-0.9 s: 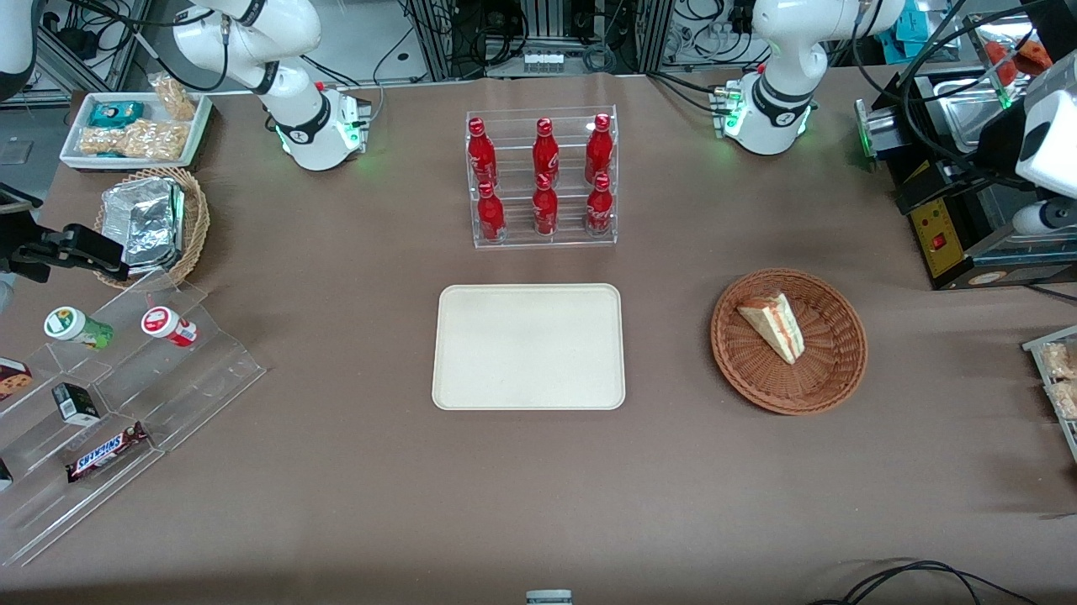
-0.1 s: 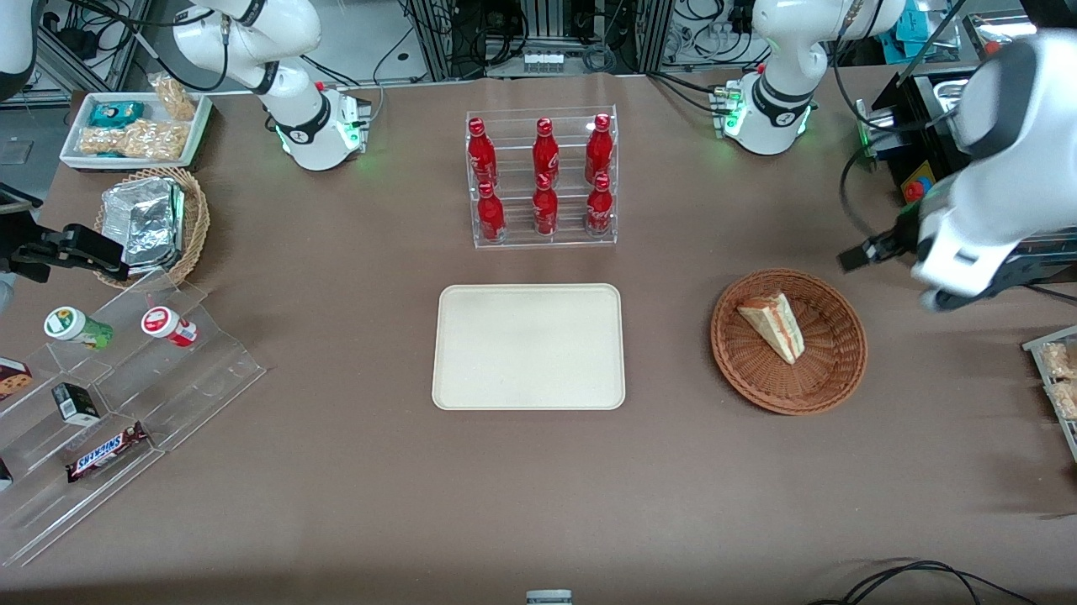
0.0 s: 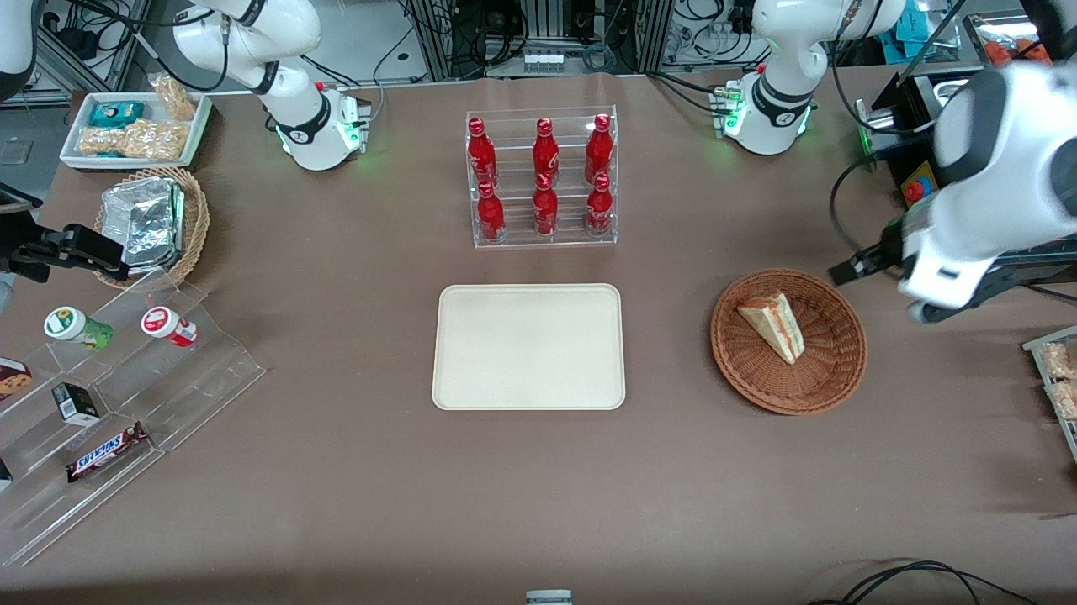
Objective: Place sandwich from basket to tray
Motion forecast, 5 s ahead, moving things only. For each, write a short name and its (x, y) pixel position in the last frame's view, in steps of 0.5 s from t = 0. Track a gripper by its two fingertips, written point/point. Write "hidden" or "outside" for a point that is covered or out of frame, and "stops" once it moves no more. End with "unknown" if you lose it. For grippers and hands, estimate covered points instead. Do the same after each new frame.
triangular sandwich: (772, 324) (772, 324) (772, 324) (772, 324) (774, 328) (741, 333) (634, 337) (553, 343) (531, 337) stops
gripper: (832, 278)/(882, 253) (798, 320)/(824, 283) (777, 332)/(801, 296) (758, 330)/(783, 295) (763, 325)/(776, 307) (775, 316)/(782, 308) (611, 303)/(619, 301) (541, 322)/(549, 321) (512, 320)/(540, 316) (591, 294)/(647, 281) (845, 221)/(914, 208)

